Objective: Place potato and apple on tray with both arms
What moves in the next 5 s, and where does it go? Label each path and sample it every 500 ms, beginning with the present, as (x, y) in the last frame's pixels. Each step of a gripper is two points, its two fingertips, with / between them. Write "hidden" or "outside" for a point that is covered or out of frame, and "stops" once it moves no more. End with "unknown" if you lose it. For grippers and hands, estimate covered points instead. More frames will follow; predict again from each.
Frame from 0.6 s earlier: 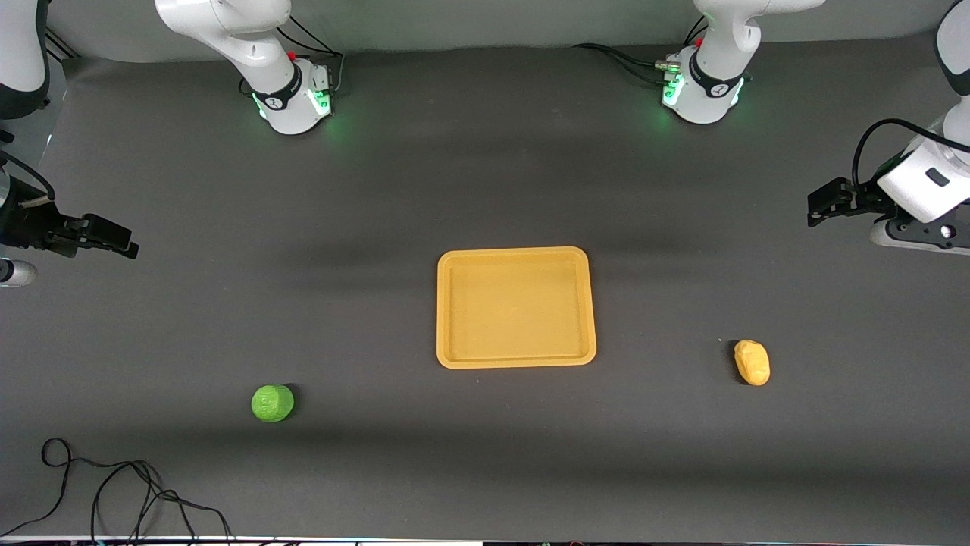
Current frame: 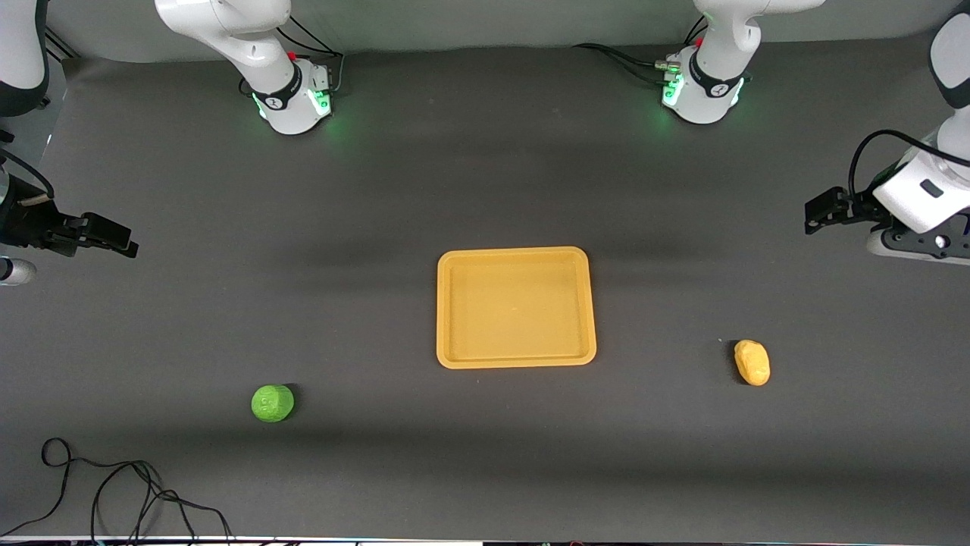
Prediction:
yellow potato: (752, 362) (752, 362) (752, 362) (754, 363) (721, 352) (659, 332) hidden hidden (567, 306) stops
green apple: (273, 402) (273, 402) (273, 402) (273, 402) (273, 402) (273, 402) (273, 402) (268, 403) (215, 363) (266, 320) (355, 280)
robot's left gripper: (810, 230)/(870, 236) (778, 291)/(831, 296) (743, 339)/(788, 344) (734, 356)/(764, 359) (730, 347)/(756, 349) (599, 320)/(626, 320) (556, 305)/(581, 305) (549, 304)/(585, 304) (606, 320)/(651, 318) (785, 317)/(841, 321) (811, 283)/(869, 289)
robot's right gripper: (78, 251)/(134, 252) (88, 256)/(145, 255) (108, 294)/(166, 291) (132, 355)/(191, 349) (188, 398)/(239, 393) (237, 408)/(279, 405) (249, 409)/(289, 407) (257, 410)/(284, 408) (206, 381)/(238, 377) (164, 308)/(199, 302) (315, 279)/(350, 278)

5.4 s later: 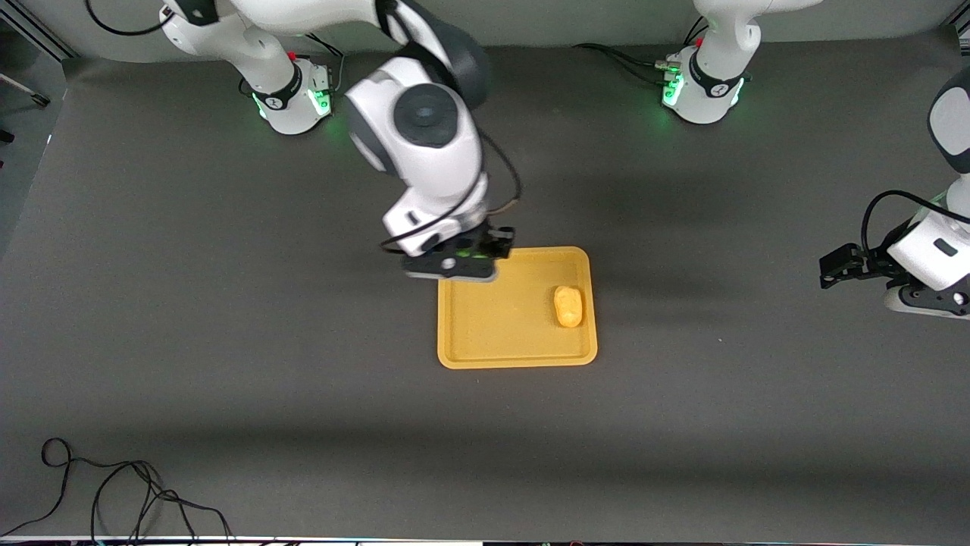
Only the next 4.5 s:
green apple: (480, 249) hidden hidden hidden hidden (502, 308) stops
robot's left gripper: (825, 283)/(887, 289) (835, 271)/(898, 277) (837, 271)/(900, 277) (838, 273)/(901, 279) (839, 273)/(902, 280) (840, 274)/(904, 280) (840, 274)/(904, 280) (839, 274)/(903, 281) (839, 275)/(903, 282) (849, 279)/(913, 284)
robot's right gripper: (454, 260)/(488, 262) (495, 291)/(524, 295) (495, 308)/(521, 311) (484, 310)/(523, 315) (452, 258)/(504, 268) (287, 256)/(347, 262) (114, 243)/(175, 243) (66, 246)/(124, 246) stops

